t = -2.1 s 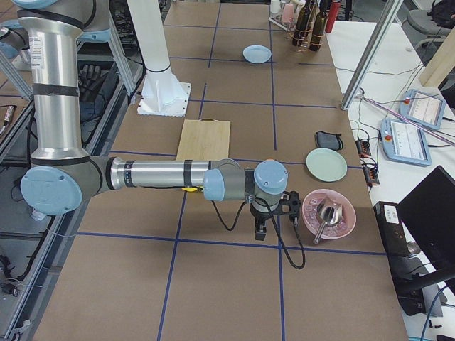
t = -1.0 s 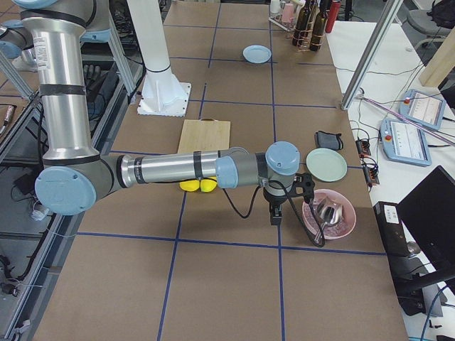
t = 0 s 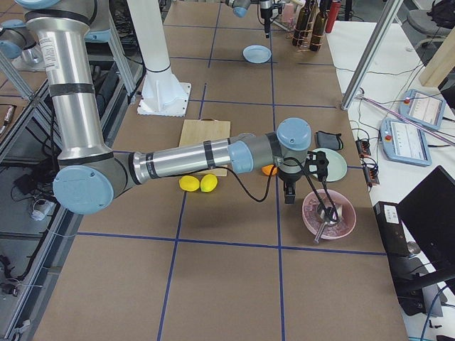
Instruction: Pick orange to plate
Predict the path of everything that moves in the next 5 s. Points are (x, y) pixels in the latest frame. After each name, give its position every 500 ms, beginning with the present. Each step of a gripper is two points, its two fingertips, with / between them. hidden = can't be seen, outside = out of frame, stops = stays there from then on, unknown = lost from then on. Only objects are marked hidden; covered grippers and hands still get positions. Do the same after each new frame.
light blue plate: (257, 54) (257, 54) (257, 54) (257, 54) (257, 54) (257, 54) (257, 55) (256, 56) (261, 56) (271, 57) (274, 67)
robot's left gripper: (268, 32)/(267, 38) (263, 41)/(262, 46) (261, 45)/(260, 49) (260, 47)/(260, 48) (260, 47)/(260, 48) (260, 47)/(260, 49) (259, 49)/(259, 50) (258, 50)/(258, 50) (260, 43)/(260, 43) (271, 43)/(271, 43) (266, 68)/(267, 68)
robot's right gripper: (287, 176)/(288, 199) (288, 174)/(289, 197) (289, 172)/(290, 195) (289, 172)/(290, 195) (289, 171)/(290, 194) (289, 169)/(290, 193) (289, 169)/(290, 193) (289, 169)/(290, 192) (291, 165)/(290, 189) (287, 155)/(286, 175) (285, 144)/(284, 161)

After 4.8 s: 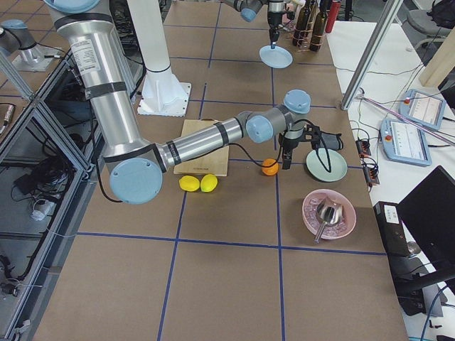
light blue plate: (276, 57) (272, 77) (269, 98) (269, 102) stops
orange: (269, 167) (269, 167) (269, 167) (269, 167) (269, 167) (269, 167) (270, 167) (270, 168) (277, 151) (280, 129) (274, 104)
robot's left gripper: (271, 52)/(271, 52) (264, 84)/(264, 84) (262, 93)/(263, 93) (266, 76)/(268, 78) (269, 64)/(271, 68) (271, 62)/(272, 66) (272, 61)/(273, 65) (271, 61)/(272, 65) (271, 58)/(272, 62) (277, 40)/(275, 46) (287, 16)/(282, 23)
robot's right gripper: (285, 149)/(285, 167) (285, 143)/(284, 159) (285, 143)/(284, 159) (283, 146)/(282, 162) (277, 154)/(277, 169) (272, 156)/(273, 170) (269, 159)/(270, 173) (270, 163)/(271, 177) (277, 153)/(278, 166) (280, 124)/(279, 136) (274, 100)/(272, 111)

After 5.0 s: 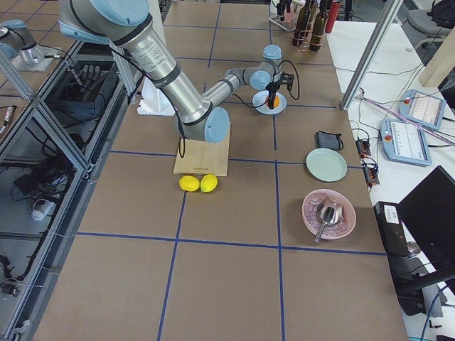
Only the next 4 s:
robot's left gripper: (288, 14)/(282, 22) (287, 8)/(281, 16) (282, 9)/(276, 16) (281, 2)/(277, 11) outside/(273, 6) outside outside stops
robot's right gripper: (274, 99)/(272, 109) (272, 92)/(270, 102) (276, 91)/(275, 101) (288, 111)/(290, 124) (296, 158)/(302, 177) (279, 201)/(283, 225) (268, 211)/(268, 237) (258, 221)/(256, 247) (260, 220)/(256, 246)

